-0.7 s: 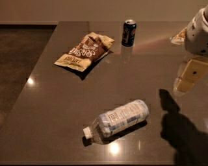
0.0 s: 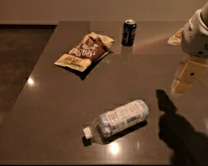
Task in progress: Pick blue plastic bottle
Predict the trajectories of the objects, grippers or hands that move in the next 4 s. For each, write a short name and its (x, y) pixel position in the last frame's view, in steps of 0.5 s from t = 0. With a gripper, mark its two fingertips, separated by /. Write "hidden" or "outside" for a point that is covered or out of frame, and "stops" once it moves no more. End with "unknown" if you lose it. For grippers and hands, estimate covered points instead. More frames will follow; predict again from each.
clear plastic bottle with blue label: (118, 121) (118, 121) (118, 121) (118, 121) (118, 121) (118, 121) (120, 114) (127, 103) (139, 90)
robot gripper: (169, 42)/(176, 96) (154, 50)/(167, 104) (139, 61)/(158, 116) (127, 72)/(150, 127) (122, 80)/(146, 134) (121, 86)/(141, 133) (128, 88)/(141, 120) (139, 84)/(145, 103) (148, 70)/(153, 88)

